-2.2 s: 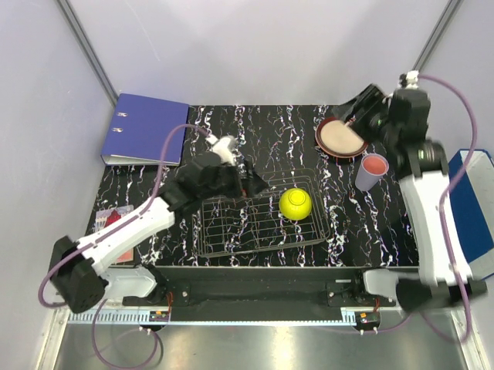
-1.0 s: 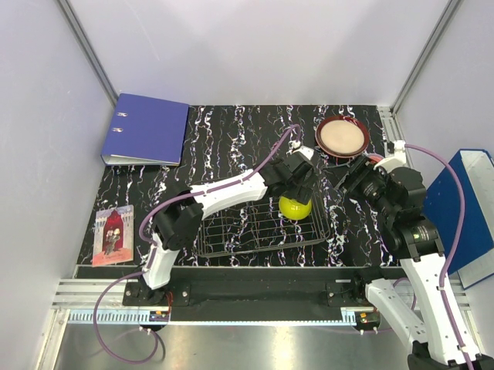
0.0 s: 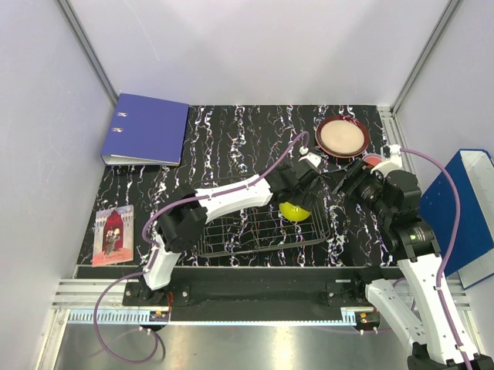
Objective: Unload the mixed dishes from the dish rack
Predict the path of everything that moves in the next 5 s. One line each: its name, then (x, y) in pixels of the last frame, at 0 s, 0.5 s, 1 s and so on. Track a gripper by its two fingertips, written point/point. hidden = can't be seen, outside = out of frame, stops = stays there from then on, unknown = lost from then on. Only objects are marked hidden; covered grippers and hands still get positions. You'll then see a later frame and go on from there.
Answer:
robot's left gripper: (286, 192)/(308, 203) (290, 192)/(306, 200) (293, 193)/(304, 199) (292, 193)/(303, 199) (294, 184)/(294, 184) (276, 180)/(301, 191) (276, 194)/(298, 204) (280, 197)/(301, 207) (280, 199)/(300, 209) (281, 198)/(301, 209) (285, 196)/(305, 206)

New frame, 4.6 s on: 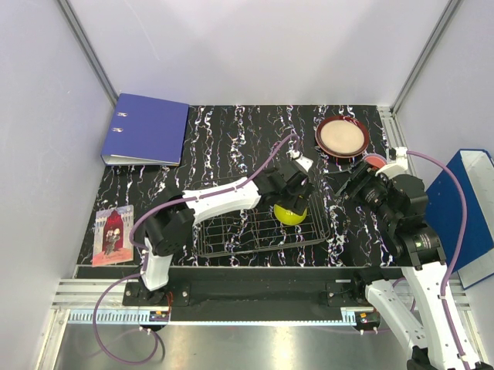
yellow bowl: (290, 209) (291, 209) (293, 209) (295, 208) (296, 208) (296, 207) (297, 206) (297, 206) (295, 204) (287, 195) (296, 165)
robot's left gripper: (282, 198)/(302, 208) (285, 196)/(304, 206) (287, 197)/(303, 205) (289, 197)/(303, 204) (286, 198)/(304, 208) (289, 197)/(304, 206) (293, 196)/(303, 202) (292, 196)/(302, 203) (289, 193)/(300, 200) (274, 184)/(285, 187) (281, 159)/(283, 157)
robot's right gripper: (324, 174)/(339, 180) (324, 175)/(339, 181) (324, 176)/(339, 182) (324, 176)/(339, 182) (325, 176)/(339, 182) (325, 176)/(339, 182) (325, 176)/(339, 182) (325, 176)/(339, 182) (326, 175)/(341, 181) (333, 175)/(349, 181) (322, 179)/(335, 182)

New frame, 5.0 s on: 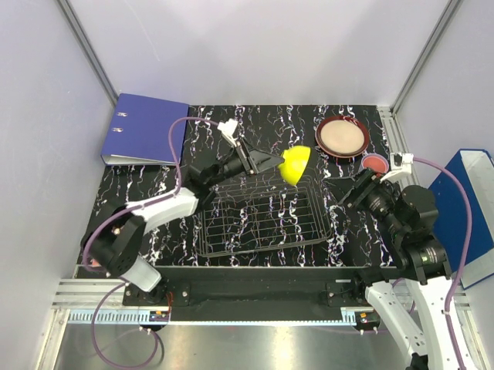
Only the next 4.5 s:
yellow bowl: (296, 165) (300, 166) (306, 171) (310, 171) (315, 144) (314, 132) (303, 145) (300, 152) stops
robot's left gripper: (280, 160)/(283, 158) (287, 160)/(287, 159) (292, 164)/(292, 163) (293, 164)/(294, 163) (249, 153)/(263, 152) (230, 172)/(249, 172) (228, 177)/(248, 176) (227, 184)/(248, 183) (221, 185)/(243, 184) (210, 192)/(234, 191)
robot's right gripper: (324, 179)/(337, 182) (313, 172)/(321, 174) (306, 164)/(312, 167) (308, 169)/(308, 169) (323, 140)/(323, 140) (297, 107)/(297, 107) (291, 144)/(291, 144) (285, 153)/(291, 154) (280, 127)/(299, 132) (282, 169)/(308, 170)

